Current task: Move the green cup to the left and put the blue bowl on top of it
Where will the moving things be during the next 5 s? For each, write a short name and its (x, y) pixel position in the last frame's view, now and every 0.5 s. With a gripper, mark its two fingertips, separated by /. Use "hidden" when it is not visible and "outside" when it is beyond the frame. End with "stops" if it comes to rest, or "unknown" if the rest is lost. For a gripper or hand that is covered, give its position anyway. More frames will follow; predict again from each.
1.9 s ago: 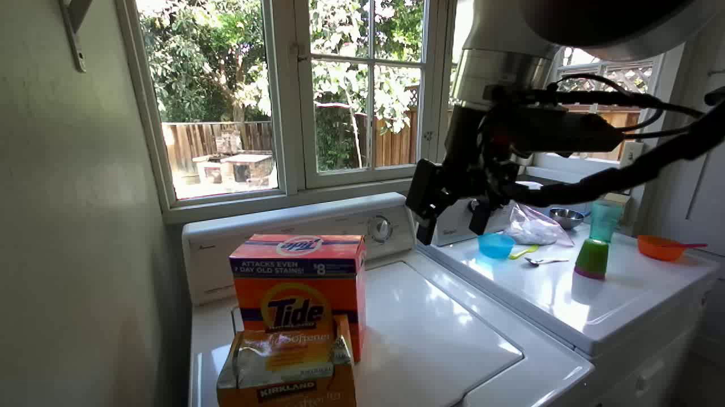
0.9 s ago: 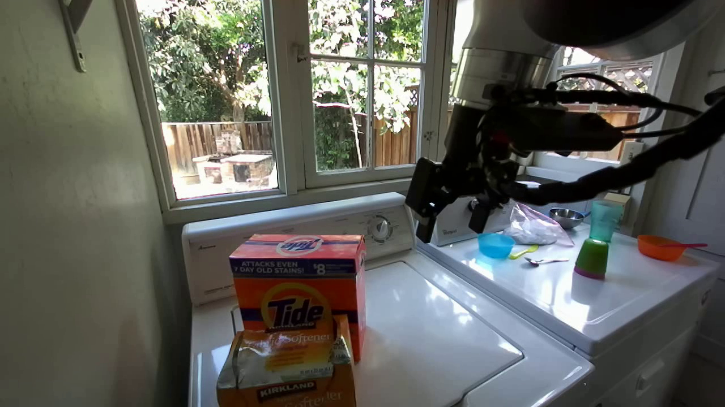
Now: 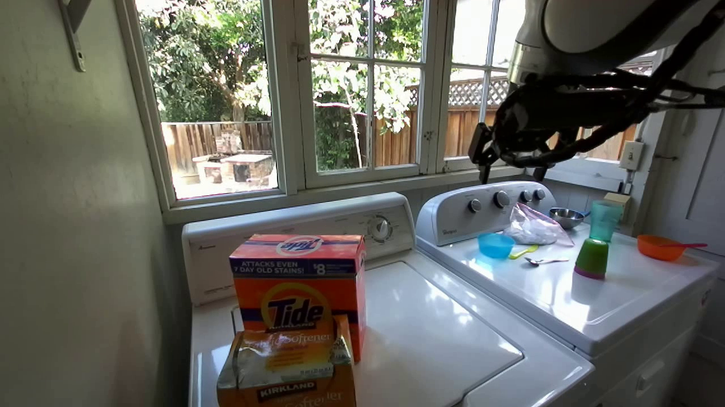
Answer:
gripper: (534, 180)/(484, 183) (572, 174)/(519, 176) (578, 171)/(526, 170) (605, 171)/(557, 165) (607, 178)/(564, 171) (605, 177)/(563, 169) (616, 192)/(579, 184) (615, 217)/(584, 212) (609, 221)/(580, 217) (589, 229)/(557, 224) (605, 238)/(574, 232)

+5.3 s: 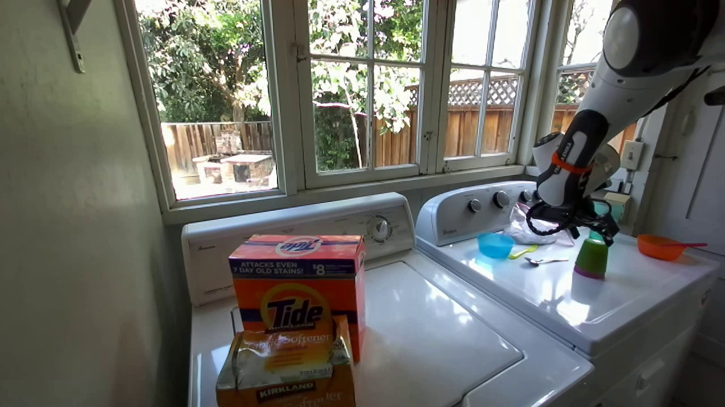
green cup with pink rim: (591, 259) (591, 259) (592, 259) (592, 259) (576, 245) (551, 230) (526, 218) (519, 219) (489, 216) (444, 227) (435, 238)
gripper: (609, 243)/(578, 237) (610, 254)/(581, 247) (609, 256)/(585, 249) (608, 255)/(588, 249) (591, 244)/(570, 239) (571, 227)/(547, 223) (540, 215)/(515, 212) (536, 214)/(510, 213) (504, 211)/(479, 211) (449, 217)/(425, 220) (440, 231)/(419, 239)

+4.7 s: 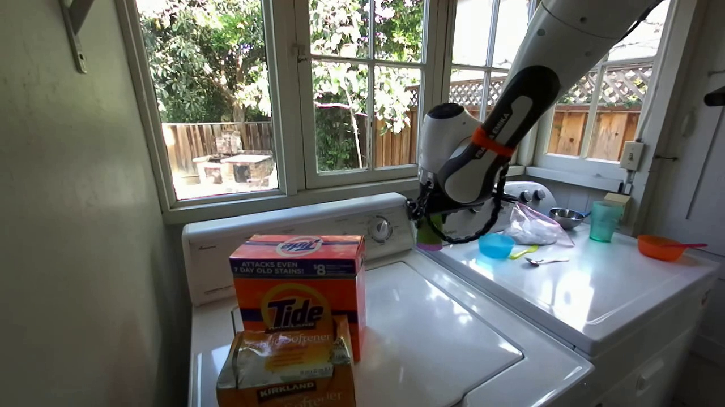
green cup with pink rim: (429, 231) (438, 242) (441, 246) (435, 254) (428, 259) (424, 261) stops
gripper: (441, 221)/(418, 226) (445, 232)/(425, 242) (446, 235)/(427, 245) (440, 241)/(421, 251) (434, 247)/(415, 257) (431, 249)/(411, 258) (432, 247)/(407, 258) (434, 232)/(408, 244) (442, 218)/(415, 230) (448, 221)/(420, 233) (482, 220)/(452, 229)

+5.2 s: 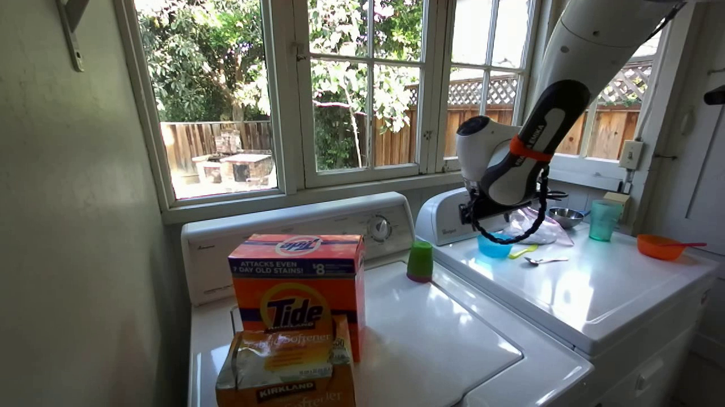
blue plastic bowl: (495, 245) (495, 245) (495, 245) (495, 245) (495, 245) (495, 245) (495, 245) (495, 245) (496, 245) (494, 241) (485, 234)
gripper: (505, 220)/(475, 229) (531, 227)/(499, 234) (536, 230)/(508, 241) (516, 239)/(491, 247) (511, 235)/(488, 243) (505, 235)/(484, 243) (502, 238)/(483, 247) (495, 242)/(478, 249) (489, 245)/(482, 247) (486, 242)/(486, 242) (475, 233)/(475, 233)

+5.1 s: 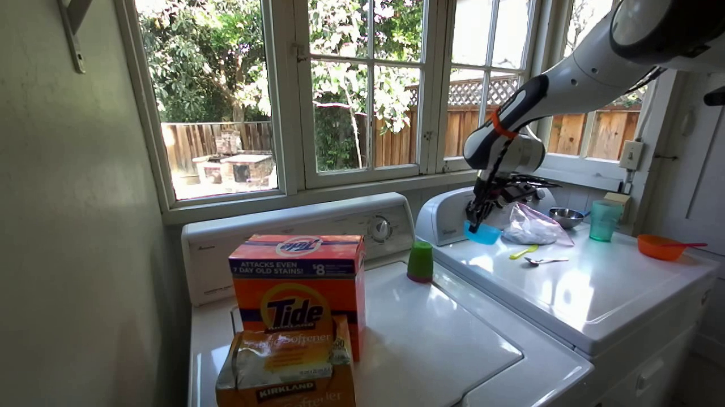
blue plastic bowl: (483, 232) (466, 235) (464, 234) (452, 229) (438, 231) (431, 226) (426, 228) (423, 233) stops
gripper: (474, 232)/(473, 232) (457, 235)/(457, 236) (458, 235)/(457, 235) (447, 228)/(447, 228) (436, 235)/(436, 236) (426, 232)/(426, 233) (422, 234)/(421, 235) (420, 239)/(420, 240) stops

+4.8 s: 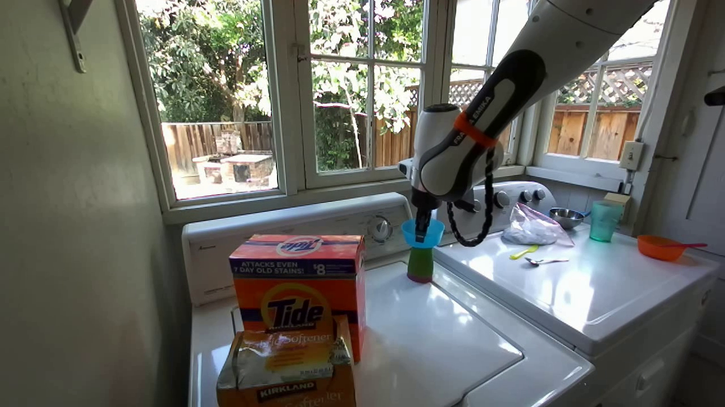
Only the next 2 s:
gripper: (420, 240)/(419, 241) (418, 240)/(418, 240) (418, 240)/(418, 242) (420, 233)/(416, 247) (421, 217)/(416, 240)

